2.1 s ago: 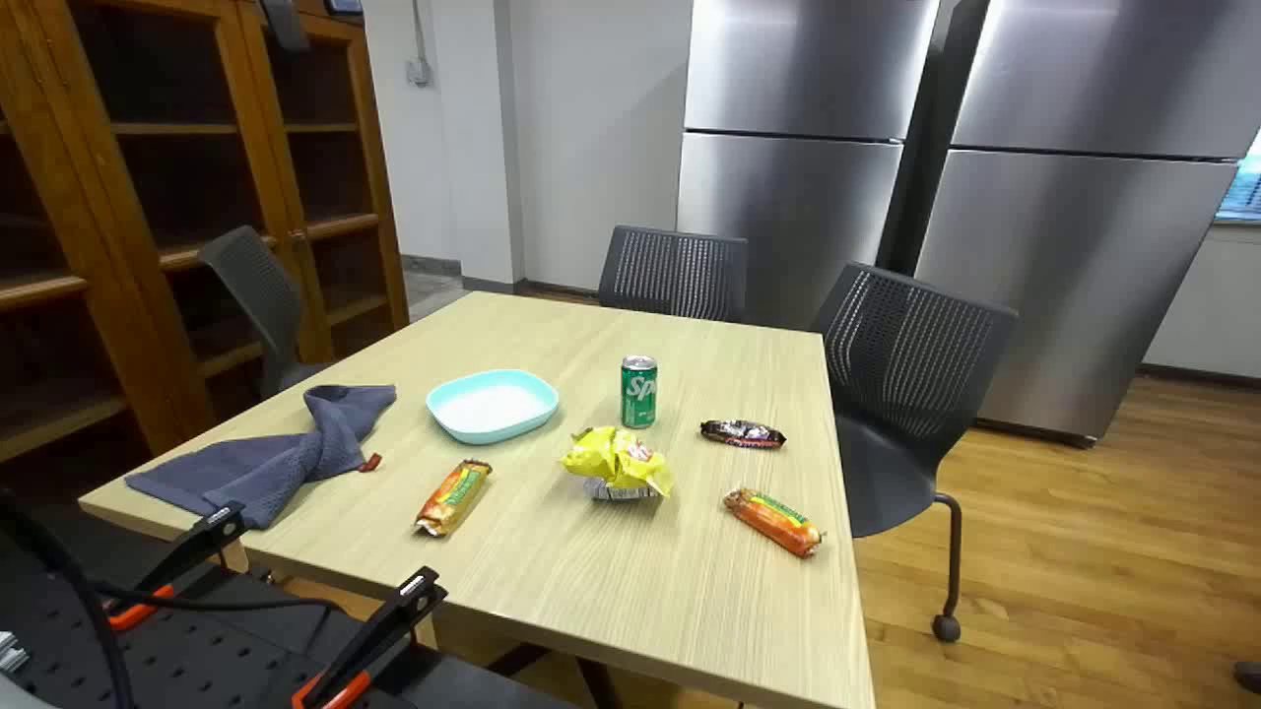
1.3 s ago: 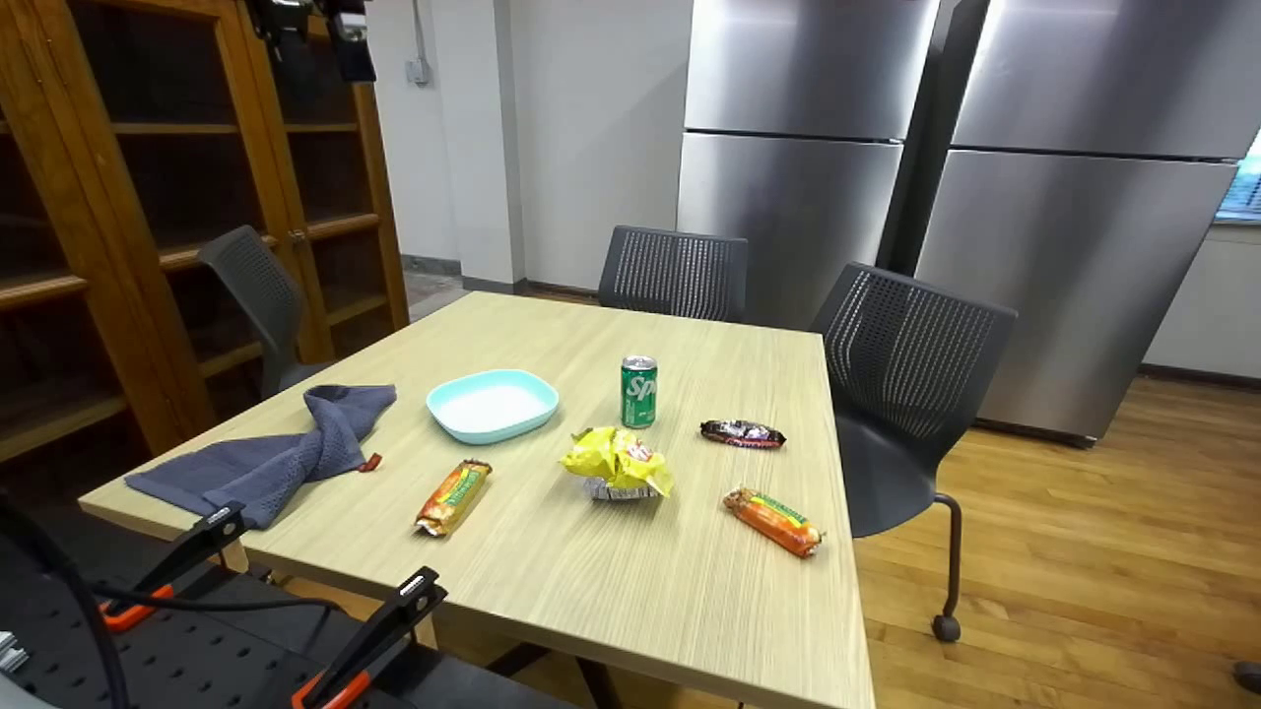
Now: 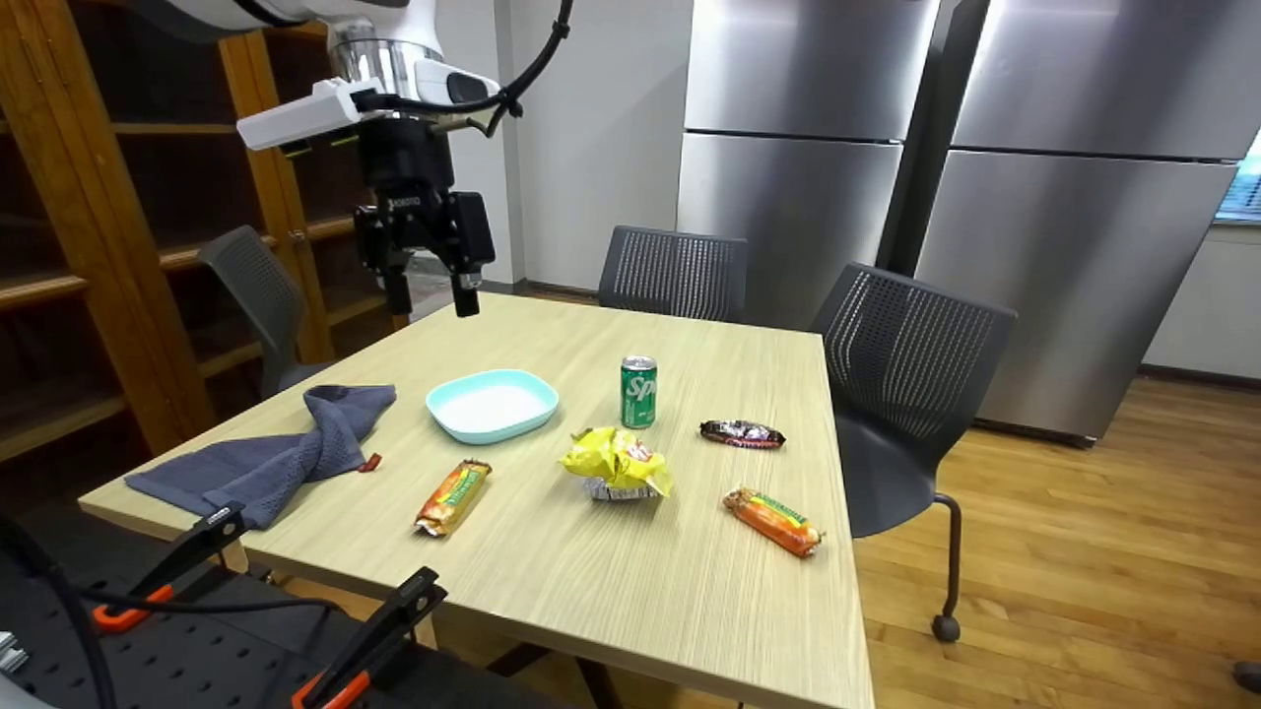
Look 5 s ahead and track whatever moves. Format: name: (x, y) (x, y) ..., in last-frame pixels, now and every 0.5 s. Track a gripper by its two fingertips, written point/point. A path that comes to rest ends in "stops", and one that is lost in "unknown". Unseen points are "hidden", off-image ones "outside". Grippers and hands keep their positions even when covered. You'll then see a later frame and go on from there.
gripper: (471, 314)/(404, 314) (471, 310)/(405, 311) (478, 359)/(410, 363) (509, 412)/(442, 414) (495, 440)/(429, 446) (488, 472)/(420, 480) (490, 484)/(422, 491) (498, 485)/(433, 489) (495, 486)/(430, 490) (487, 489)/(434, 491) (476, 489)/(447, 491)

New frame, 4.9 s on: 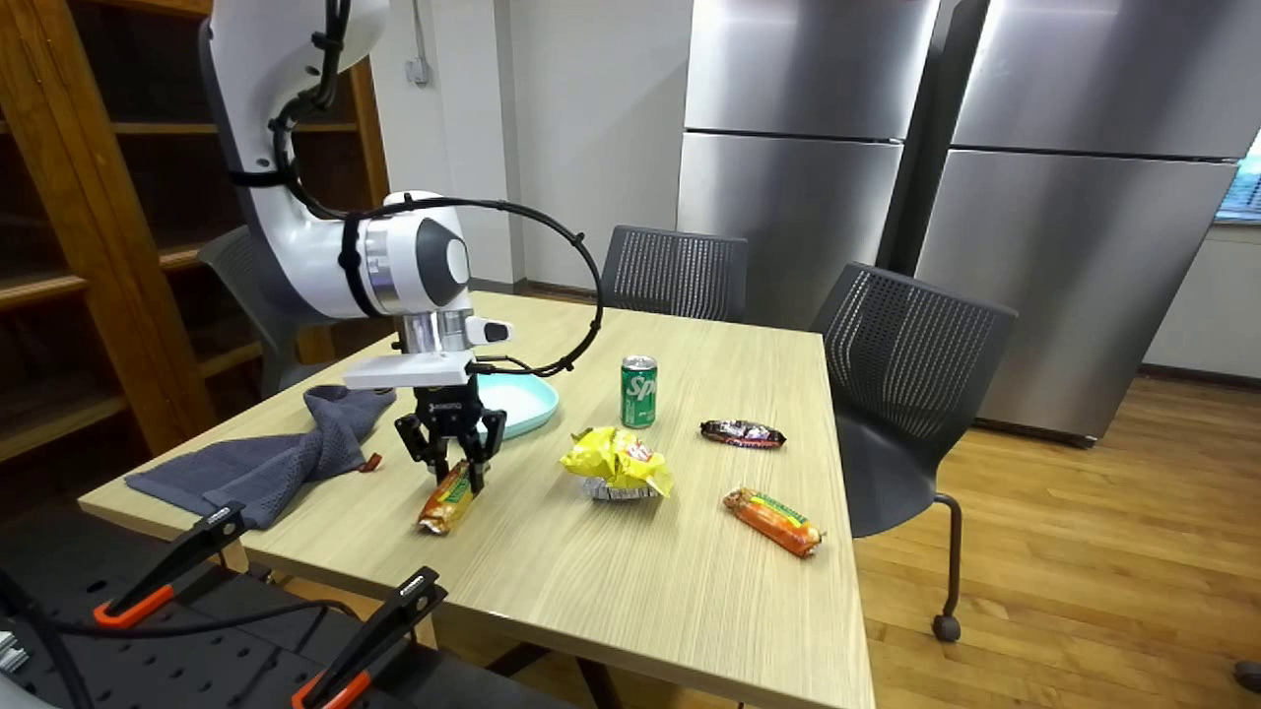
orange and green granola bar: (453, 494) (454, 483) (458, 442) (466, 420) (474, 398) (481, 384) (485, 401) (490, 408) stops
gripper: (476, 490)/(447, 491) (476, 484)/(447, 485) (483, 434)/(455, 435) (495, 377)/(468, 379) (503, 365)/(477, 372) (496, 379)/(472, 388) (493, 390)/(469, 399) (504, 363)/(455, 382) (539, 336)/(483, 354) (589, 320)/(529, 331) (636, 319)/(576, 316)

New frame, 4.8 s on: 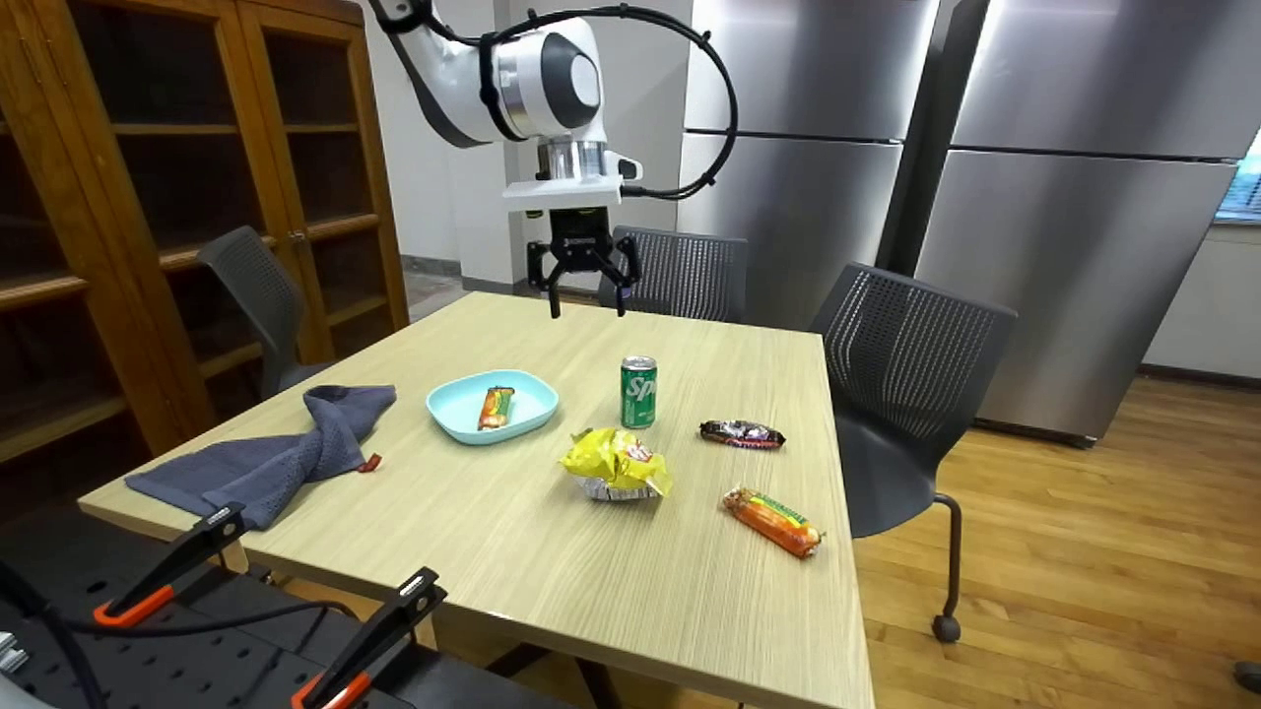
gripper: (621, 315)/(560, 318) (638, 319)/(579, 314) (638, 319)/(579, 314) (644, 322)/(591, 309) (708, 327)/(664, 304) (724, 351)/(697, 322) (735, 382)/(716, 354) (737, 410)/(719, 384) (737, 431)/(720, 405) (737, 447)/(719, 421) (738, 453)/(721, 428)

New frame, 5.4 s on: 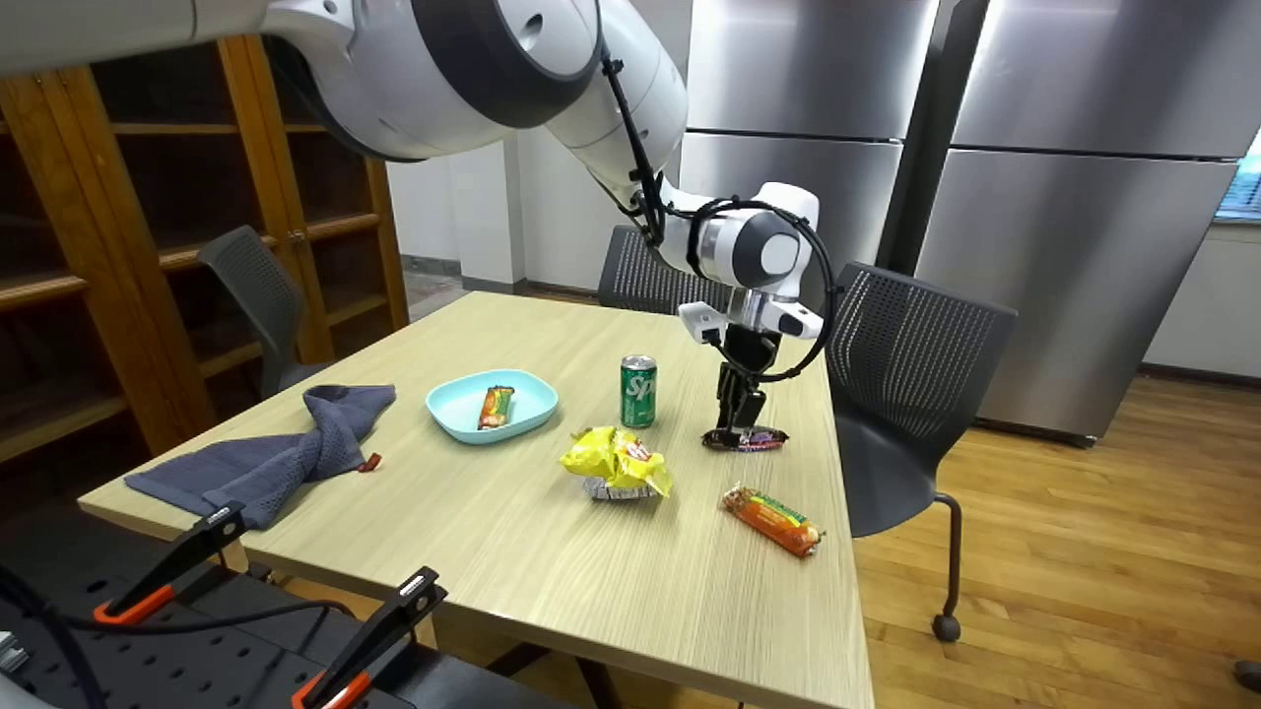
dark brown candy bar: (745, 437) (750, 422) (756, 406) (752, 351) (714, 320) (669, 304) (622, 320) (582, 336) (565, 352) (548, 368) (530, 379)
gripper: (733, 449)/(723, 436) (731, 445)/(726, 438) (737, 417)/(732, 412) (737, 356)/(732, 352) (709, 317)/(702, 315) (654, 309)/(645, 308) (600, 324)/(591, 325) (586, 344)/(575, 347) (583, 368)/(573, 372) (562, 381)/(552, 385) (534, 381)/(524, 385)

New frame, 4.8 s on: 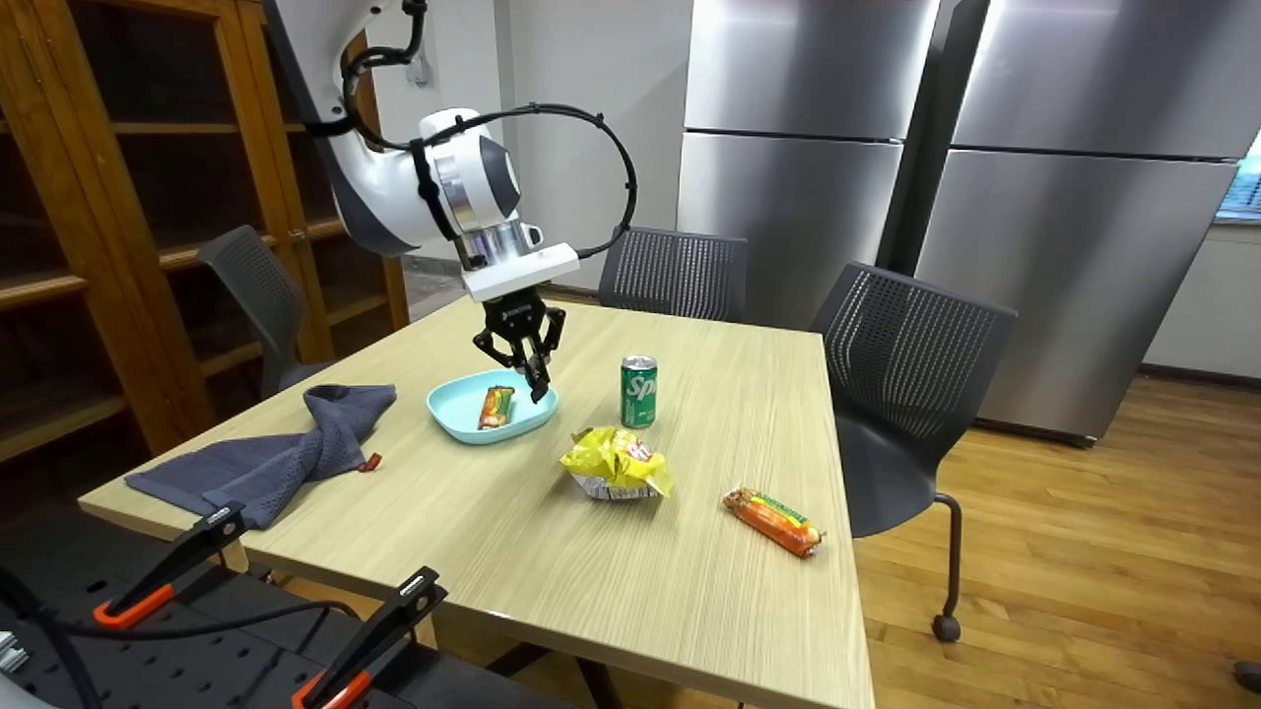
dark brown candy bar: (538, 378) (518, 380) (513, 390) (514, 396) stops
gripper: (545, 382)/(535, 386) (523, 381)/(513, 386) (519, 391)/(509, 395) (521, 397)/(511, 402) (542, 374)/(503, 388) (593, 333)/(531, 344) (645, 328)/(582, 338) (707, 343)/(641, 353) (705, 346)/(639, 356) (708, 359)/(642, 368) (762, 402)/(698, 416)

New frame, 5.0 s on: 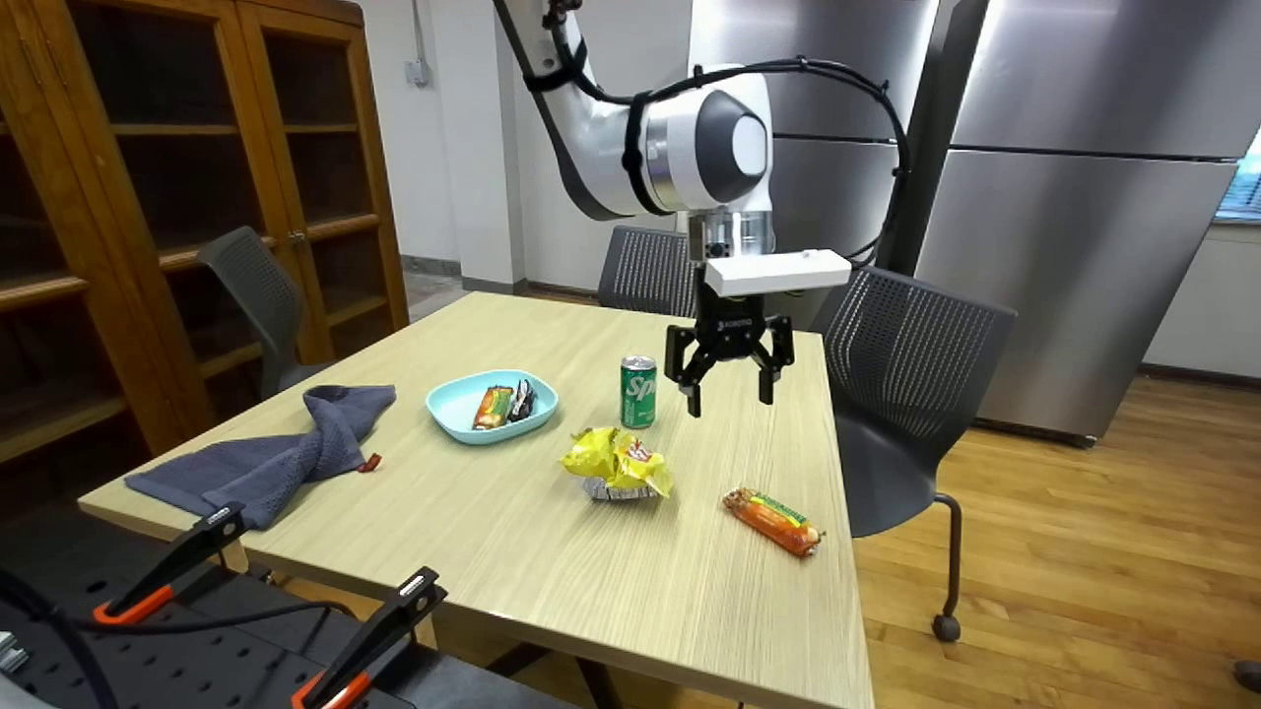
orange and green granola bar: (772, 522) (772, 522) (772, 522) (772, 522) (772, 522) (772, 524) (782, 491) (774, 437) (719, 388) (645, 360) (584, 352)
gripper: (762, 402)/(698, 416) (787, 455)/(729, 472) (790, 480)/(737, 498) (791, 504)/(740, 524) (791, 514)/(742, 534) (784, 527)/(760, 538) (797, 505)/(774, 515) (789, 443)/(763, 450) (733, 394)/(705, 399) (660, 366)/(632, 369) (591, 357)/(563, 360)

